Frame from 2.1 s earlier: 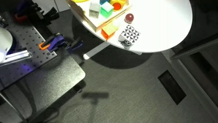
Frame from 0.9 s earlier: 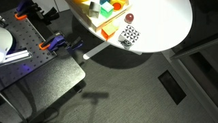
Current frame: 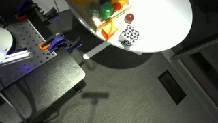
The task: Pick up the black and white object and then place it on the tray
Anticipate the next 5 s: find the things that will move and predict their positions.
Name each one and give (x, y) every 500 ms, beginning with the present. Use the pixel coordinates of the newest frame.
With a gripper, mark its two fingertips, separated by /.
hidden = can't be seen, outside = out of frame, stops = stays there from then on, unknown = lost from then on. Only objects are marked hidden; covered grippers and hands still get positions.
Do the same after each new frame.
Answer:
black robot gripper: outside outside (121, 0)/(131, 4) (121, 0)/(130, 5) (120, 2)/(130, 12) (122, 12)/(132, 23) (123, 20)/(134, 32) (123, 24)/(134, 36) (125, 29)/(134, 39) (130, 31)/(136, 38) (135, 30)/(139, 35)

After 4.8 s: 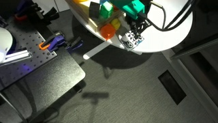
black and white patterned cube: (132, 40) (136, 34) (136, 20) (133, 8) hidden hidden hidden hidden hidden hidden hidden
black robot gripper: (133, 33)/(138, 38) (137, 26)/(142, 31) (138, 11)/(142, 15) (135, 0)/(139, 3) outside outside outside outside outside outside outside

